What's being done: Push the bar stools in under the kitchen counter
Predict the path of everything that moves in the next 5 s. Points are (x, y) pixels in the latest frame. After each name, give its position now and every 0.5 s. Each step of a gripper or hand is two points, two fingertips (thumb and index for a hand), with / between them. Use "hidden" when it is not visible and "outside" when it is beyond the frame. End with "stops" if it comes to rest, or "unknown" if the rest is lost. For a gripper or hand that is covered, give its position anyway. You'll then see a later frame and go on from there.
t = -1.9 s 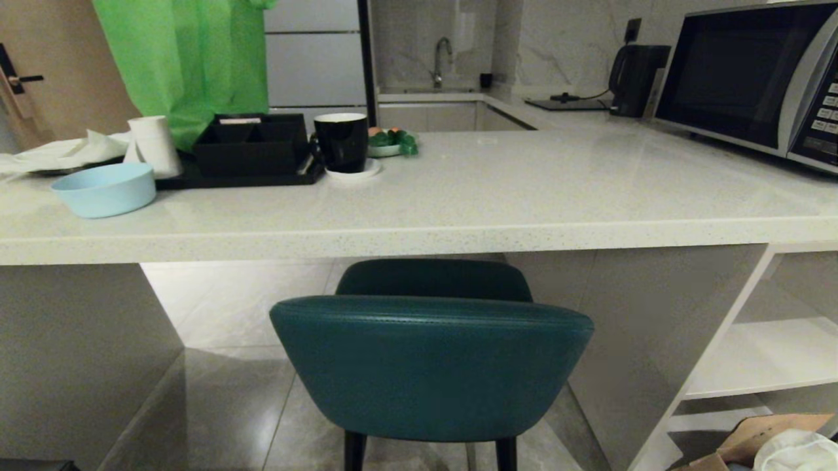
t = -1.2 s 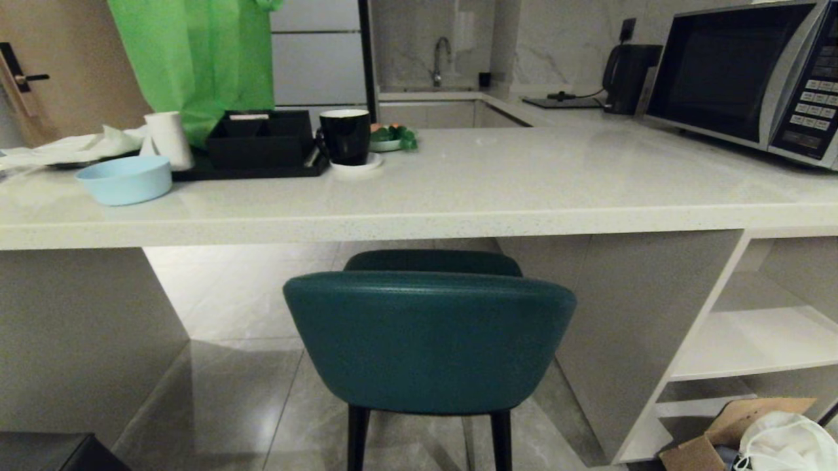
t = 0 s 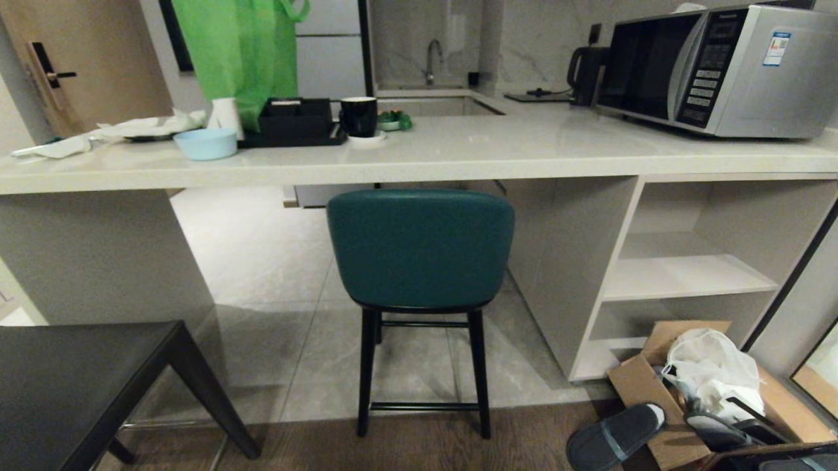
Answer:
gray leather bar stool: (99, 399) (113, 384) (115, 374) (133, 378) (154, 381) (163, 381) (169, 376) (180, 377) (202, 380) (243, 382) (294, 382)

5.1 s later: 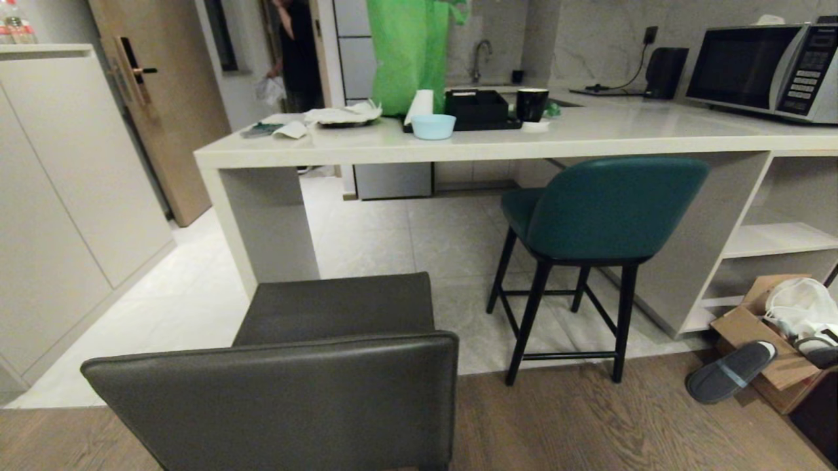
gray leather bar stool: (301, 382) (363, 382) (385, 382) (385, 382) (385, 382) (385, 382) (383, 381) (379, 380) stops
hand of person in black shirt on the left: (271, 75)/(267, 79) outside (229, 100)/(225, 104) (202, 107)/(197, 111) (127, 123)/(120, 130) outside outside outside outside outside outside
hand of person in black shirt on the right: outside (271, 33)/(269, 35) (289, 86)/(296, 93) (277, 73)/(285, 87) (268, 104)/(276, 117) (117, 124)/(131, 145) outside outside outside outside outside
hand of person in gray shirt on the left: outside outside outside outside outside outside outside outside (240, 84)/(236, 89) (240, 69)/(237, 75) (212, 91)/(208, 97)
hand of person in gray shirt on the right: outside outside outside outside outside outside outside outside (323, 86)/(327, 92) (306, 96)/(309, 102) (284, 97)/(290, 105)
robot's left gripper: outside outside outside (39, 430)/(42, 430) (153, 383)/(155, 384) (204, 367)/(206, 367) (233, 373)/(235, 374) (245, 373)/(247, 373) (250, 374)/(252, 375) (250, 370)/(252, 371) (255, 378)/(257, 378)
robot's right gripper: outside outside outside outside (774, 314)/(776, 314) (631, 304)/(633, 304) (559, 315)/(560, 315) (528, 322)/(529, 321) stops

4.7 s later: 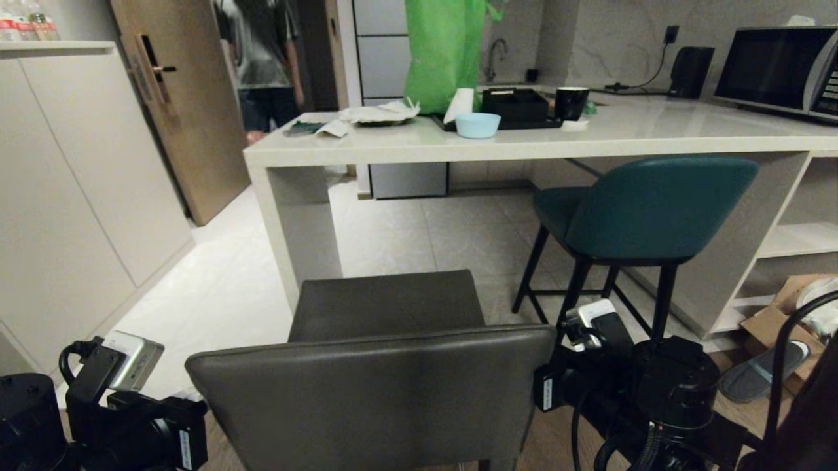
hand of person in gray shirt on the left: (240, 62)/(237, 67) (187, 117)/(183, 123) (143, 134)/(144, 144) (102, 145)/(107, 155) (62, 156)/(70, 164) (43, 165)/(52, 172) (31, 174)/(41, 179) (14, 186)/(22, 193) (10, 191)/(11, 197) (8, 195)/(1, 200) (5, 198)/(0, 204)
hand of person in gray shirt on the right: (296, 101)/(300, 107) (274, 95)/(281, 104) (237, 122)/(242, 127) (213, 128)/(219, 135) (192, 131)/(198, 140) (175, 135)/(183, 147) (161, 140)/(170, 154) (146, 144)/(155, 161) (140, 145)/(149, 162) (135, 147)/(142, 162) (130, 148)/(139, 165)
robot's left gripper: (253, 375)/(255, 375) (255, 378)/(257, 379) (262, 370)/(264, 370) (264, 370)/(266, 371) (266, 368)/(268, 368) (273, 360)/(274, 361) (276, 359)/(278, 359) (274, 358)/(275, 359) (255, 354)/(257, 355) (201, 350)/(204, 351) (68, 367)/(71, 367)
robot's right gripper: (527, 322)/(529, 322) (525, 323)/(526, 322) (523, 329)/(525, 329) (520, 337)/(521, 336) (518, 337)/(519, 336) (515, 335)/(516, 335) (513, 338)/(515, 337) (514, 338)/(515, 338) (522, 344)/(523, 343) (562, 346)/(563, 346) (690, 306)/(692, 305)

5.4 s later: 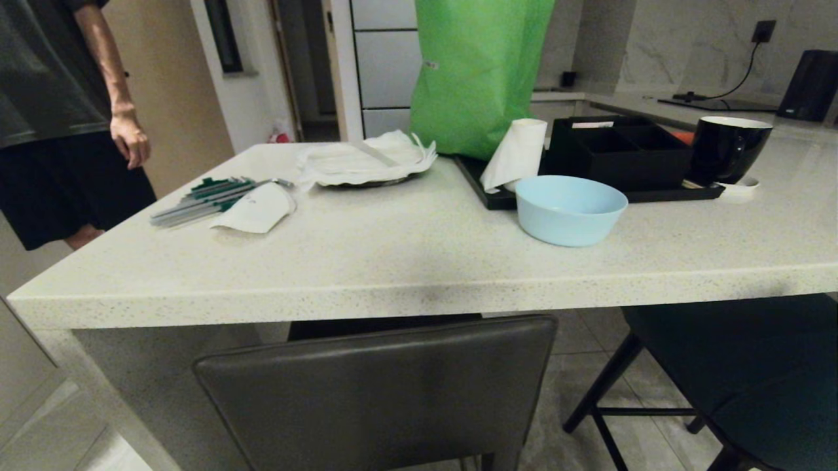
gray leather bar stool: (377, 390) (377, 390) (377, 390) (377, 390) (380, 386) (388, 365) (392, 338) (395, 314) (379, 314) (334, 314) (310, 307)
hand of person in gray shirt on the right: (122, 152)/(131, 169) (99, 158)/(109, 176) (71, 174)/(78, 193) (52, 190)/(60, 208) outside outside outside outside outside (42, 177)/(50, 191) outside

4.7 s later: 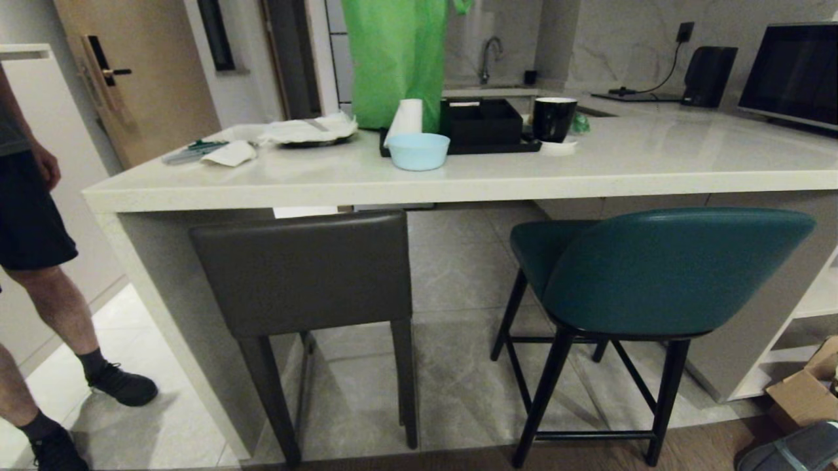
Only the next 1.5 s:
gray leather bar stool: (319, 314) (305, 304) (290, 294) (280, 288)

